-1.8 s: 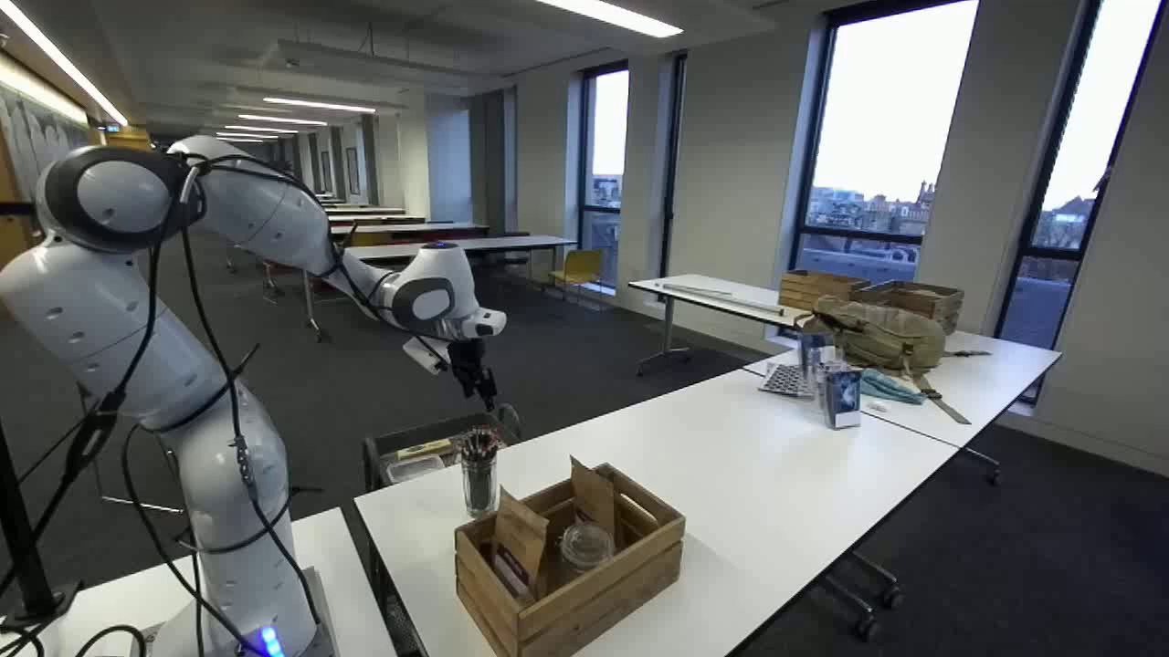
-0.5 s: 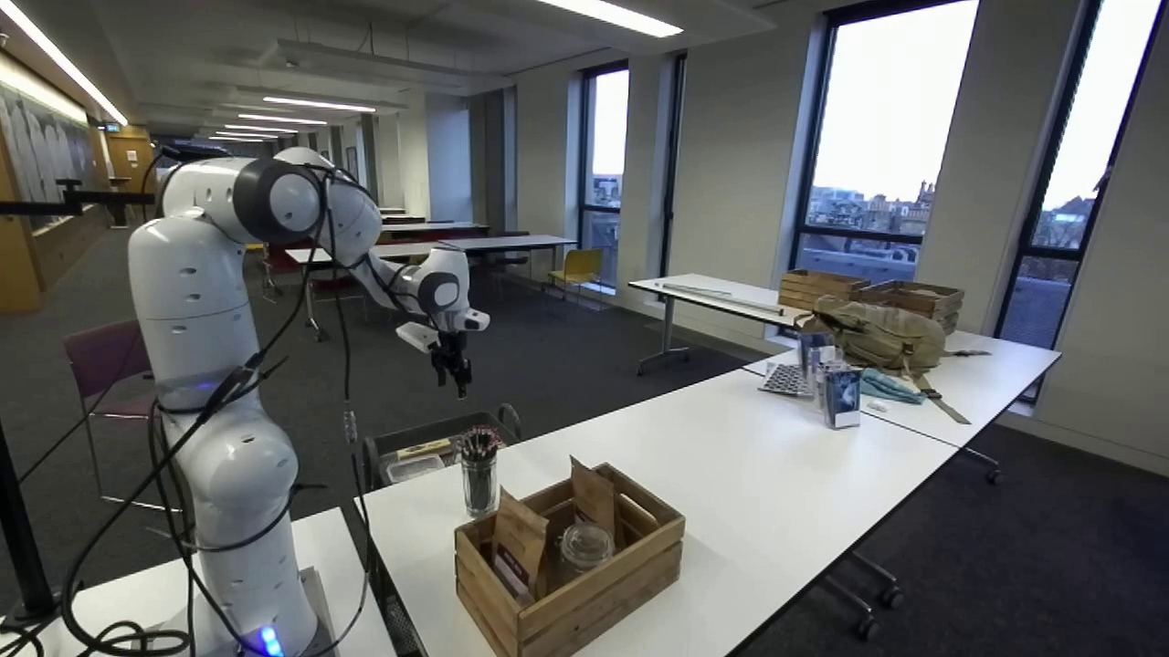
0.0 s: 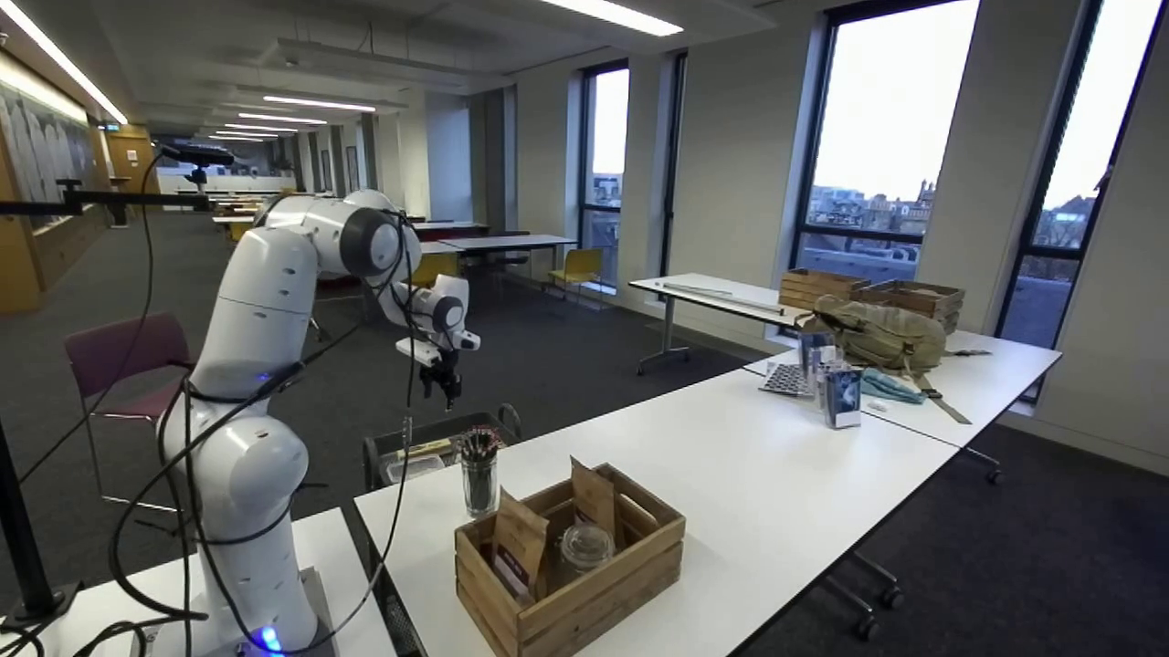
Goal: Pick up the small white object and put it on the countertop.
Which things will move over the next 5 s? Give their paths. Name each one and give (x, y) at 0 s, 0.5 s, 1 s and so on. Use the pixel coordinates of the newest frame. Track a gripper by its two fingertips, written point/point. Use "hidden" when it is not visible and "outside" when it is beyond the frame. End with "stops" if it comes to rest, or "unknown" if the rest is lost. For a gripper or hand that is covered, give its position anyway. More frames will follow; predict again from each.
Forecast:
gripper: (448, 409)/(429, 397) (446, 415)/(428, 402) (444, 416)/(427, 403) (445, 420)/(425, 408) (436, 436)/(420, 421) (429, 445)/(420, 428) (429, 452)/(424, 438) (424, 458)/(422, 446) (423, 457)/(423, 445) (425, 452)/(426, 442) (431, 458)/(433, 446)

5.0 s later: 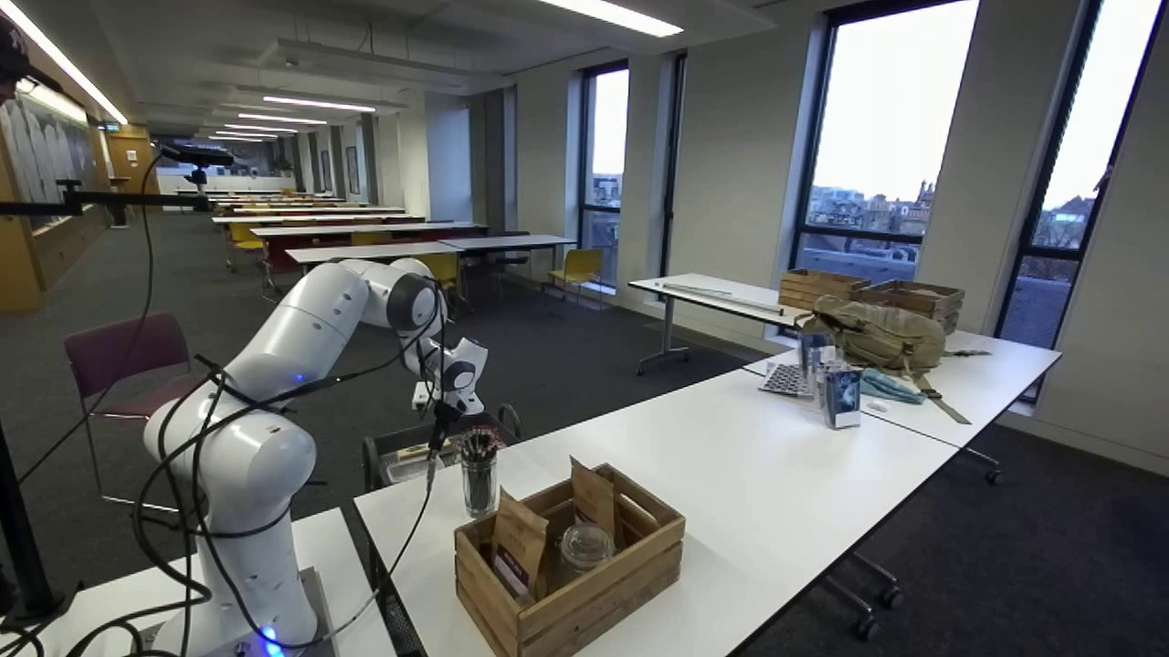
gripper: (431, 458)/(433, 446) (433, 463)/(433, 448) (433, 463)/(433, 448) (432, 467)/(432, 452) (431, 466)/(432, 451) (430, 458)/(429, 442) (426, 463)/(426, 451) (424, 466)/(424, 454) (422, 470)/(422, 460) stops

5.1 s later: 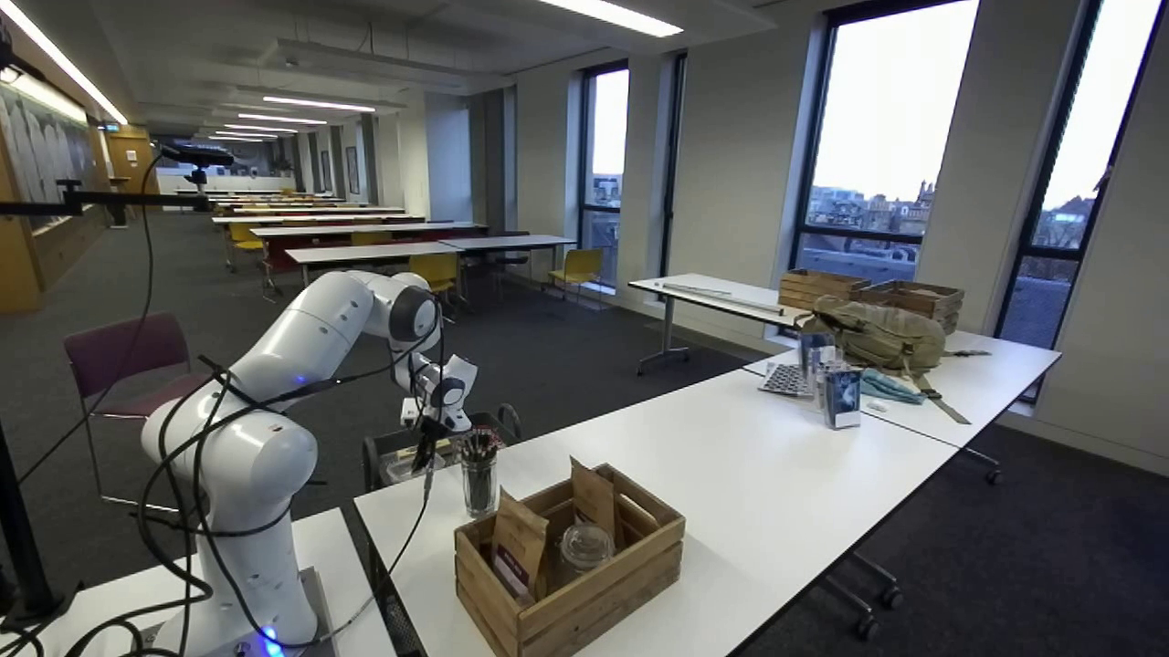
small white object: (418, 467) (418, 467) (418, 467) (418, 467) (418, 467) (418, 467) (418, 467) (419, 467) (423, 460) (429, 446) (424, 433)
gripper: (416, 474)/(416, 466) (416, 472)/(417, 467) (416, 469)/(416, 468) (416, 471)/(417, 466) (417, 473)/(418, 461) (416, 474)/(416, 469) (416, 472)/(417, 470) (417, 470)/(417, 468) (423, 460)/(423, 458) (428, 452)/(428, 451) (424, 442)/(425, 440)

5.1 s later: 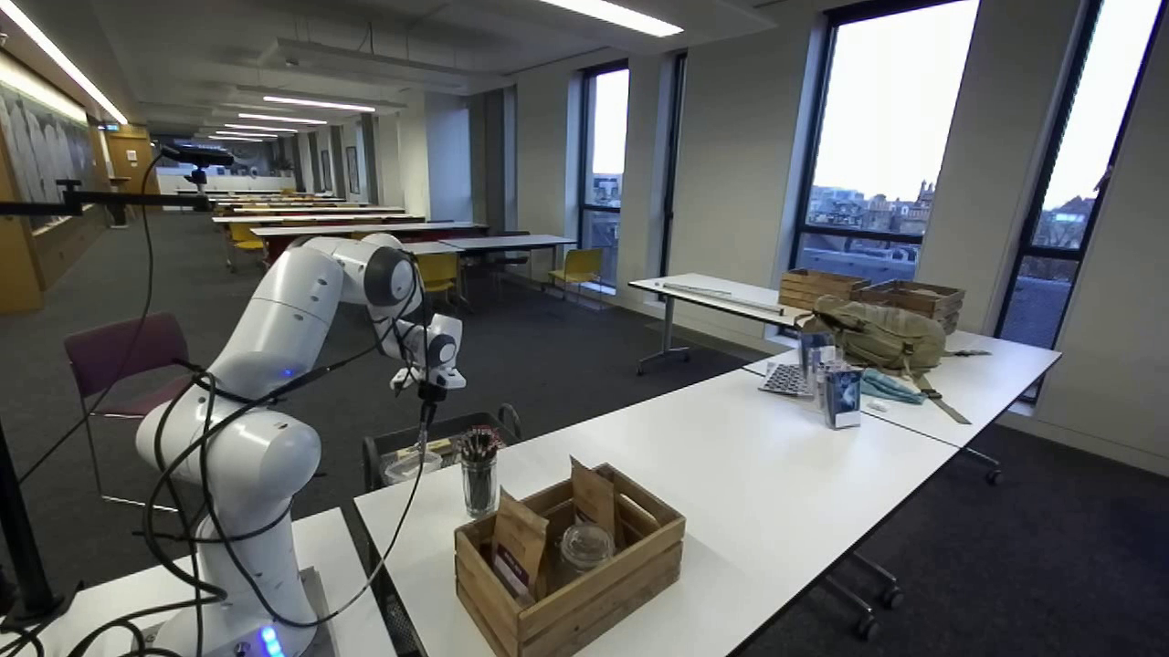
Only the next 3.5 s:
small white object: (424, 431) (413, 432) (420, 454) (434, 475) (429, 486) (420, 497) stops
gripper: (423, 441)/(424, 439) (415, 442)/(416, 441) (424, 459)/(425, 457) (437, 471)/(439, 469) (432, 480)/(434, 479) (423, 491)/(430, 487) (409, 499)/(432, 485) (368, 483)/(395, 468)

